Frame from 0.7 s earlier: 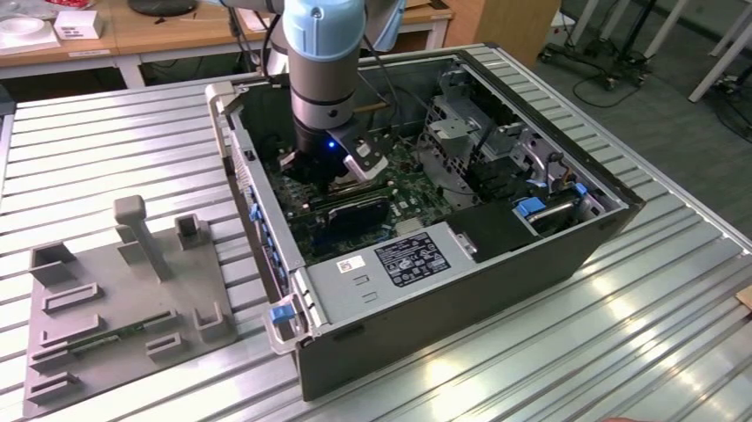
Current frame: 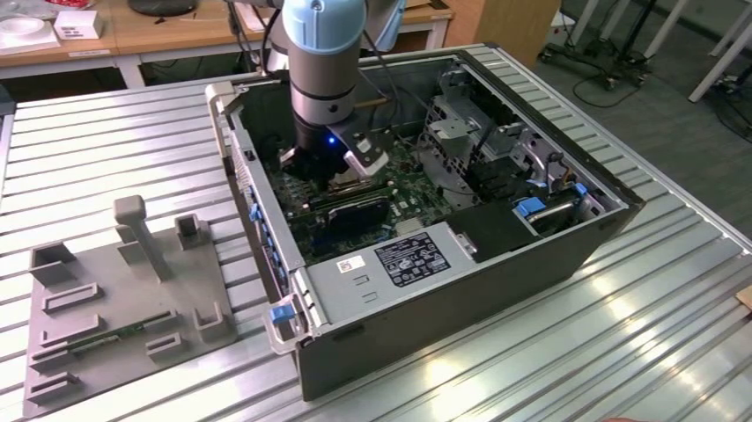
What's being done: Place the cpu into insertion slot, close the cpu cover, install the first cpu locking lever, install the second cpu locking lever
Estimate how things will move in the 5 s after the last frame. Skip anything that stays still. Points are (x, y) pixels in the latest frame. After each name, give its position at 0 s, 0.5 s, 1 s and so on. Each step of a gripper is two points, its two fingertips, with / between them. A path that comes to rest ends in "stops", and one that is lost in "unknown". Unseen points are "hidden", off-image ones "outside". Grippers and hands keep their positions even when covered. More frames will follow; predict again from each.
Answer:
gripper: (324, 190)/(324, 190) (324, 187)/(324, 187) (325, 187)/(325, 187) (326, 190)/(326, 190) (327, 190)/(327, 190) (331, 188)/(330, 188) (335, 187)/(335, 187) (336, 186)/(336, 186) (335, 183)/(335, 183) stops

